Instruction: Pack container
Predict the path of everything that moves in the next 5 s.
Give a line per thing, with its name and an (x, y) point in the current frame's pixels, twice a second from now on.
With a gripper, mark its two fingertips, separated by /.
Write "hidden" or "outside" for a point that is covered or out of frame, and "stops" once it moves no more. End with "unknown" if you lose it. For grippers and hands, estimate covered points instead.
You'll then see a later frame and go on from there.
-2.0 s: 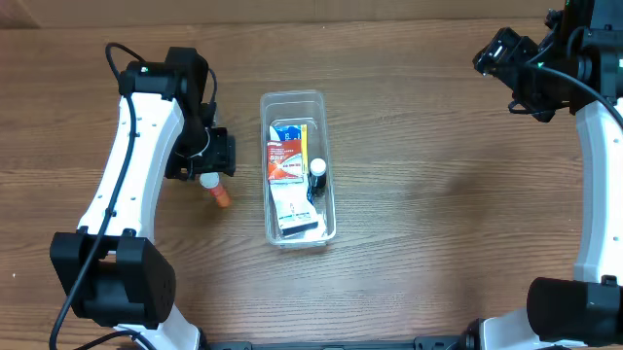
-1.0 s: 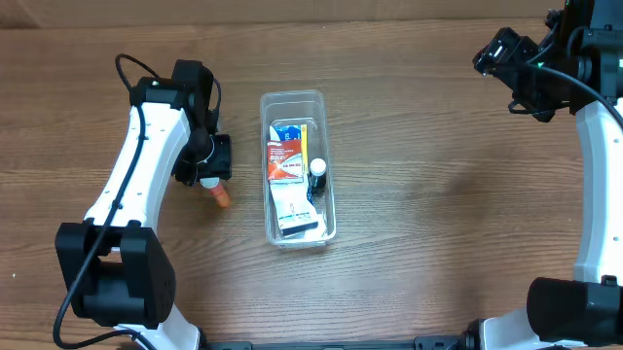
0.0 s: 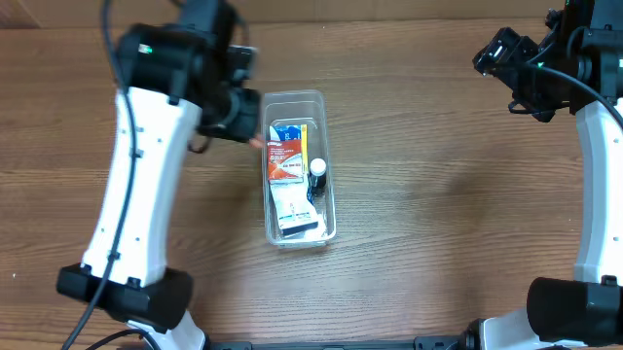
orange tube with white cap: (246, 133) (280, 161) (313, 189) (320, 196) stops
robot's left gripper: (240, 130)/(256, 132) (304, 161)/(321, 166) (312, 182)/(328, 188) (315, 187)/(331, 193) (317, 188)/(330, 193) (313, 180)/(336, 189) (306, 181)/(327, 189) (142, 143)/(223, 148) (113, 199)/(190, 189) (103, 186)/(177, 170) (118, 91)/(190, 81)

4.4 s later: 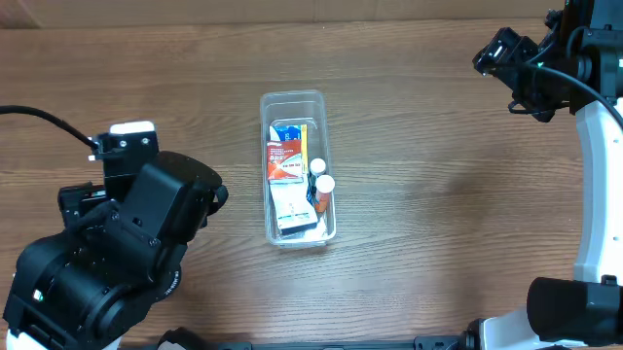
robot's left gripper: (99, 191)/(176, 177) (122, 116)/(187, 103) (148, 120)/(209, 119) (154, 185)/(208, 182) (170, 217)/(218, 213) (177, 220)/(222, 216) stops
robot's right gripper: (477, 59)/(519, 91) (477, 59)/(519, 91) (477, 59)/(519, 91) (477, 59)/(519, 91) (477, 59)/(519, 91) (477, 59)/(519, 91) (477, 59)/(519, 91) (485, 80)/(531, 112) (490, 42)/(549, 49) (467, 170)/(523, 169) (443, 208)/(493, 202)

